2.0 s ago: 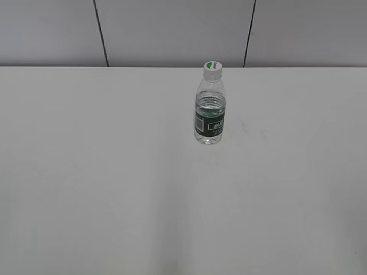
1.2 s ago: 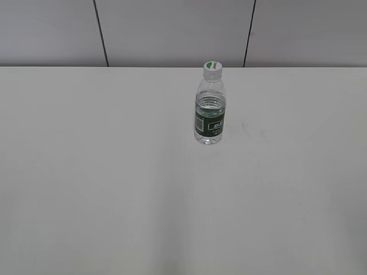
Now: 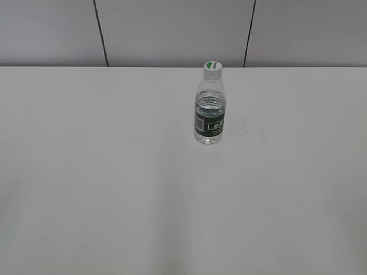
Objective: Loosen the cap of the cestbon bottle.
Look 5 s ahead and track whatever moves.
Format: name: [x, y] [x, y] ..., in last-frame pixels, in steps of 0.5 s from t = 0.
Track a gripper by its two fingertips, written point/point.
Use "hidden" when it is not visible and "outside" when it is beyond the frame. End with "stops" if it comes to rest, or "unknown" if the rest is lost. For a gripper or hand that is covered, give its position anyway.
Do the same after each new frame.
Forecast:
robot's left gripper: outside outside outside outside/[20, 73] [44, 80]/[69, 93] [95, 106]/[114, 118] [135, 100]/[147, 114] [160, 107]/[166, 121] [165, 111]/[169, 125] [171, 116]/[178, 131] [181, 116]/[192, 133]

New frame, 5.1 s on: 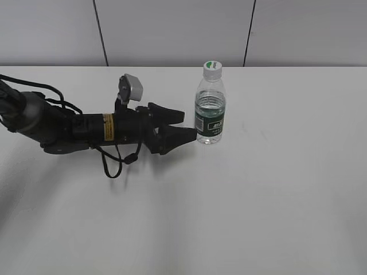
clear water bottle with green label: [210, 107] [210, 107] [211, 107] [211, 107] [211, 107] [215, 116] [233, 134] [244, 144] [249, 149] [253, 152] [253, 152]
white and green bottle cap: [213, 70] [213, 70] [213, 70] [213, 69] [213, 69] [216, 76] [236, 93] [249, 102] [255, 107] [260, 111] [260, 111]
robot's left gripper: [186, 115]/[197, 131] [203, 113]/[215, 130] [214, 113]/[227, 130] [217, 114]/[231, 131] [218, 115]/[229, 129] [225, 121]/[234, 137] [241, 137]/[247, 156] [265, 158]/[269, 180] stops
robot's right gripper: outside outside outside outside outside outside outside outside outside outside [359, 179]/outside

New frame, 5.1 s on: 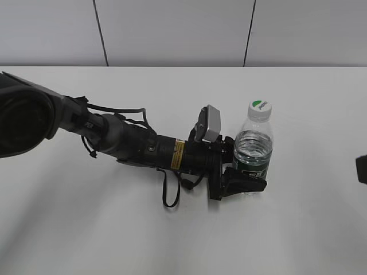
robot's right gripper: [352, 173]/outside [319, 96]/[340, 98] [279, 63]/[303, 70] [251, 73]/[278, 78] [245, 100]/[271, 104] [243, 106]/[269, 108] [246, 117]/[272, 119] [252, 118]/[273, 119] [254, 118]/[270, 118] [259, 122]/[265, 113] [252, 122]/[259, 111]

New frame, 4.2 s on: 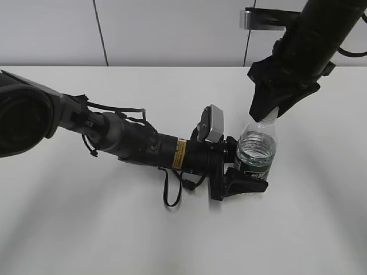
robot's right gripper: [255, 120]/[269, 117] [258, 122]/[261, 112] [243, 121]/[262, 112] [246, 112]/[277, 115] [254, 113]/[274, 114] [257, 113]/[271, 113] [262, 117]/[265, 108] [251, 110]/[272, 101] [243, 106]/[274, 112] [255, 112]/[271, 114] [257, 117]/[267, 112]

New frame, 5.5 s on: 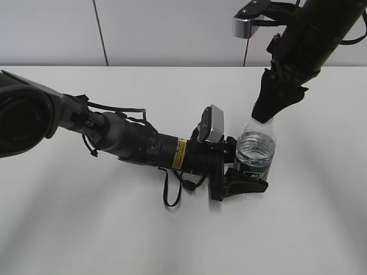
robot's right gripper: [258, 119]/[263, 106] [243, 100]/[270, 97] [244, 108]/[277, 114] [253, 113]/[269, 114] [258, 118]/[263, 110] [255, 119]/[260, 108] [245, 112]/[262, 103] [243, 110]/[270, 112] [250, 113]/[274, 114] [255, 113]/[271, 114] [258, 116]/[268, 111]

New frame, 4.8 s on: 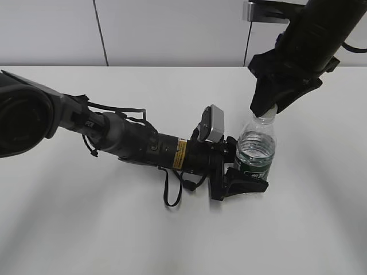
white and green bottle cap: [265, 109] [264, 108] [264, 108] [264, 107] [264, 106] [263, 105] [265, 96] [285, 84] [315, 80] hidden hidden
robot's right gripper: [256, 114]/[270, 113] [260, 117]/[264, 108] [260, 117]/[264, 108] [262, 116]/[264, 106] [263, 116]/[263, 106] [261, 116]/[262, 105] [263, 107]/[264, 97] [278, 95]/[284, 86] [305, 92]/[317, 84] [341, 132]/[356, 127] [333, 183]/[349, 180]

